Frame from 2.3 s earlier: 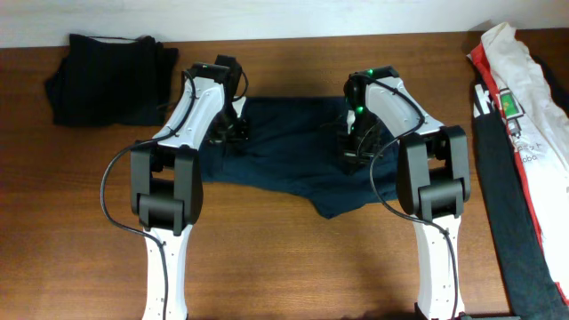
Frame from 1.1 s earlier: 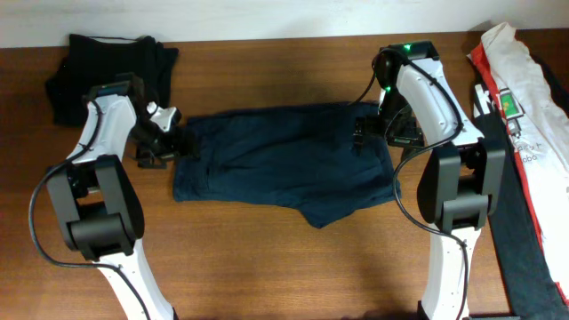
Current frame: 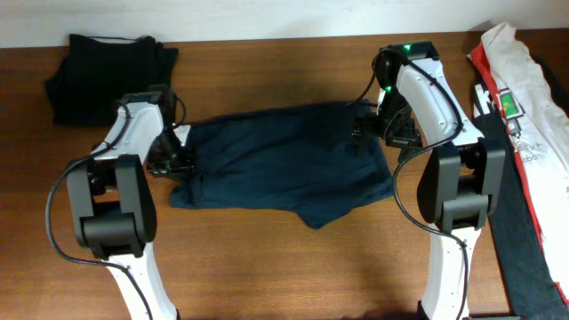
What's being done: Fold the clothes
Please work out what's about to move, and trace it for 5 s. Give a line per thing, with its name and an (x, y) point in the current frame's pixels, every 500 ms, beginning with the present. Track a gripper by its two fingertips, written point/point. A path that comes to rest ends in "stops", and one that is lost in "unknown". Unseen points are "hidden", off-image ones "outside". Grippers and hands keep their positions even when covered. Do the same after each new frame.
navy blue shorts: (289, 163) (282, 160) (278, 163) (279, 171) (283, 175) (292, 181) (302, 188) (301, 180) stops
robot's left gripper: (184, 171)/(184, 171) (170, 111)/(170, 111) (275, 120)/(275, 120) (276, 135)/(276, 135) (289, 142)/(289, 142) (302, 146)/(302, 146) (325, 173)/(333, 176) (270, 132)/(270, 132) (257, 127)/(257, 127) stops
robot's right gripper: (357, 155)/(398, 162) (353, 154)/(393, 162) (347, 146)/(386, 154) (361, 152)/(362, 152) (348, 151)/(348, 151) (347, 159)/(348, 159) (353, 160)/(354, 160) (406, 104)/(406, 104) (333, 147)/(333, 147) (328, 197)/(329, 197) (365, 193)/(365, 193)

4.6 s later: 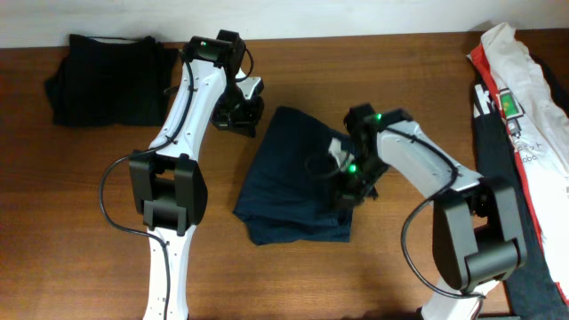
navy blue shorts: (301, 180) (301, 180) (301, 180) (301, 180) (303, 180) (304, 180) (314, 181) (314, 181) (270, 151) (203, 104) (149, 66)
robot's left gripper: (255, 129)/(255, 129) (255, 128)/(255, 128) (252, 127)/(252, 127) (193, 129)/(193, 129) (190, 131)/(190, 131) (190, 131)/(191, 131) (202, 124)/(208, 123) (255, 140)/(288, 140) (287, 150)/(287, 150) (187, 104)/(187, 104) (120, 36)/(120, 36)
robot's right gripper: (328, 212)/(329, 212) (356, 158)/(360, 159) (349, 166)/(349, 166) (288, 111)/(292, 111) (303, 104)/(304, 104) (258, 187)/(258, 187) (274, 142)/(293, 141) (385, 48)/(429, 59) (402, 44)/(451, 54) stops

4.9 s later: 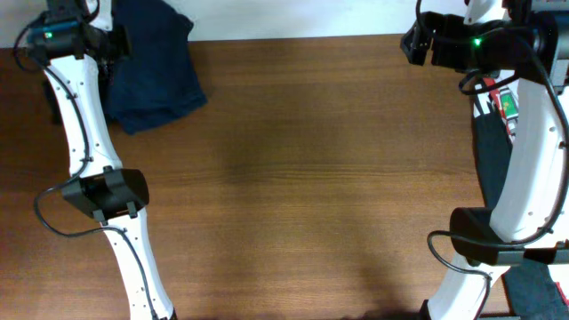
navy blue shorts: (151, 66) (140, 65) (132, 65) (129, 67) (127, 69) stops
robot's left gripper: (126, 42)/(126, 42) (96, 23)/(96, 23) (60, 49)/(70, 47) (104, 56)/(108, 55) (50, 18)/(101, 7) (178, 63)/(228, 67) (209, 59)/(258, 68) stops
robot's right gripper: (402, 43)/(450, 54) (402, 43)/(450, 54) (398, 47)/(445, 58) (376, 57)/(422, 65) (392, 53)/(443, 64) (439, 156)/(501, 166) (435, 152)/(496, 163) (462, 177)/(527, 186) (437, 190)/(489, 194) (418, 181)/(465, 183) (407, 190)/(451, 195)

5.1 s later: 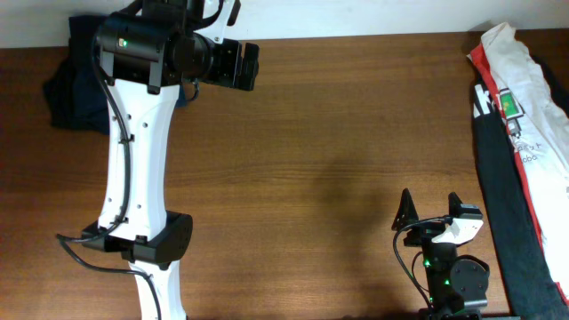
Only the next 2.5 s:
robot's left gripper: (209, 59)/(258, 68) (199, 56)/(249, 66) (150, 159)/(199, 162) (145, 199)/(193, 198) stops

